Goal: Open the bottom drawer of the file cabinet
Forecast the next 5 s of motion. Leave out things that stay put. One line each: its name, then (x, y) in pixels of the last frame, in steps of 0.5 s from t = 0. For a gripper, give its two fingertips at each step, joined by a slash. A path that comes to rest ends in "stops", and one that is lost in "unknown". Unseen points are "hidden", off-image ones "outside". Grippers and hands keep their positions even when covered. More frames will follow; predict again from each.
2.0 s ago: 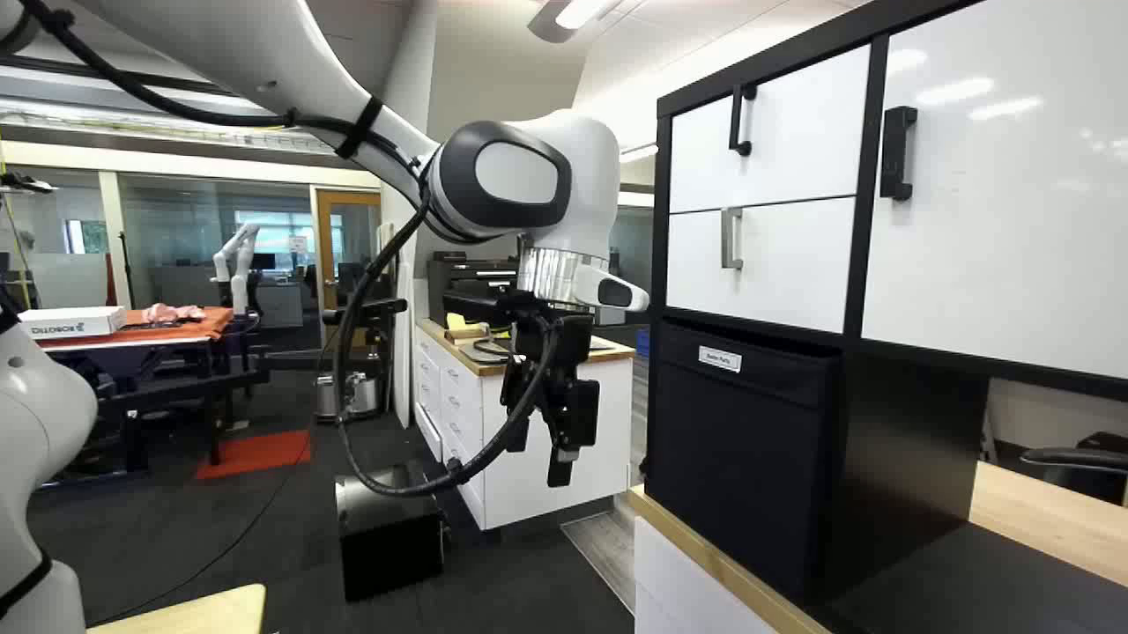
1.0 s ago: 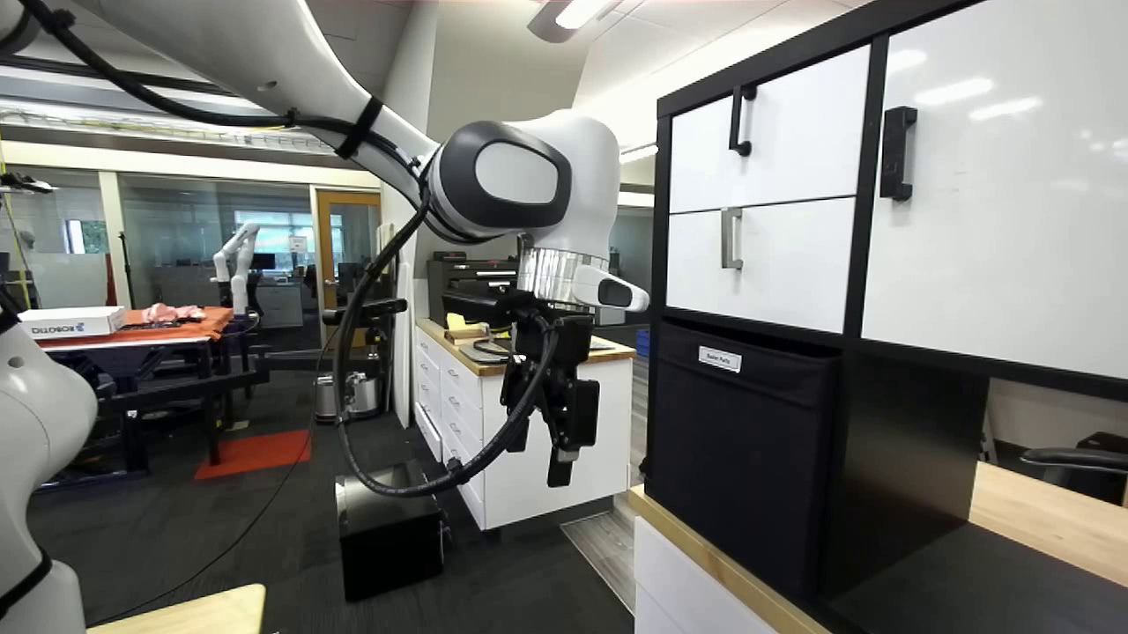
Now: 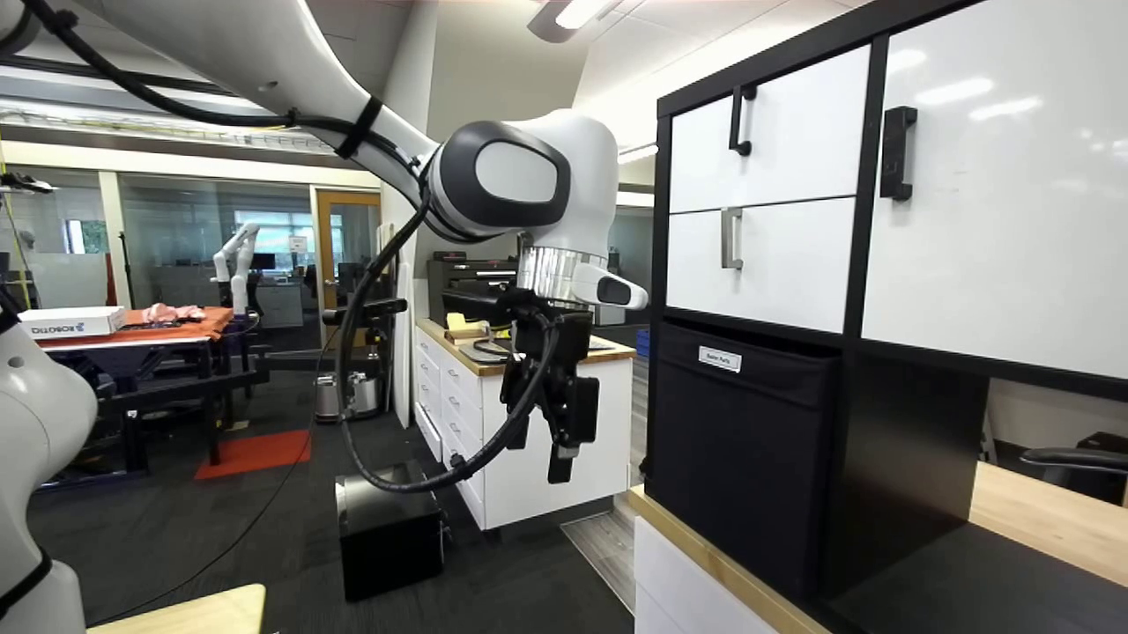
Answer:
gripper: (557, 481)/(517, 451) (574, 448)/(533, 423) (599, 406)/(559, 387) (627, 366)/(589, 353) (642, 310)/(606, 303) (668, 282)/(629, 280) (693, 272)/(651, 272) (707, 258)/(664, 262) (715, 252)/(671, 256) stops

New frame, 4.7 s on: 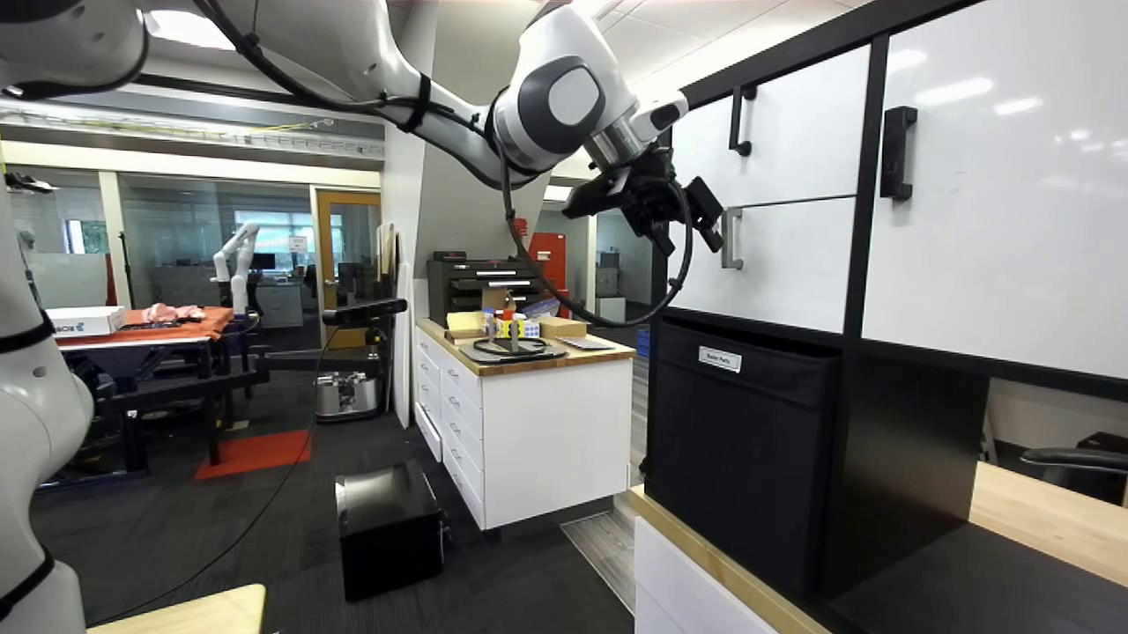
gripper: (717, 248)/(673, 253) (717, 249)/(673, 254) (719, 249)/(674, 253) (734, 242)/(688, 247) (743, 241)/(697, 246) (739, 240)/(714, 243) (731, 240)/(724, 241) (731, 240)/(724, 241) (731, 241)/(724, 241) (722, 240)/(715, 240) (708, 238)/(702, 239)

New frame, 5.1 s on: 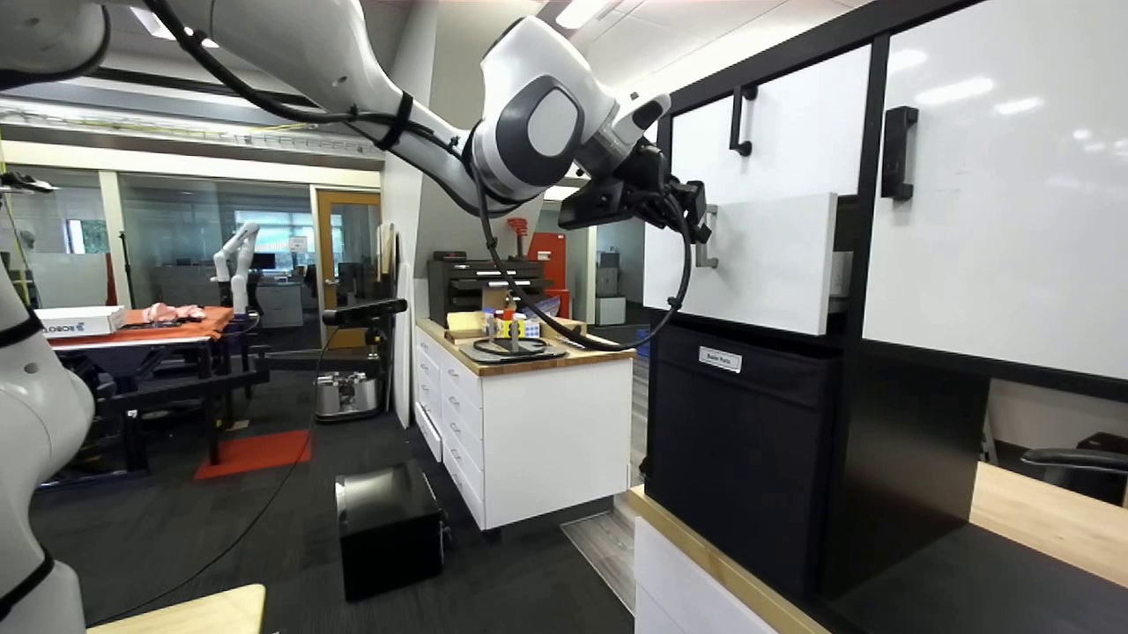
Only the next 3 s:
white drawer with silver handle: (744, 264) (734, 264) (722, 266) (706, 266) (693, 267) (683, 268) (679, 268)
gripper: (705, 238)/(699, 238) (692, 237)/(686, 238) (673, 237)/(667, 237) (645, 237)/(640, 237) (622, 237)/(617, 237) (608, 238)/(603, 238) (612, 299)/(597, 293)

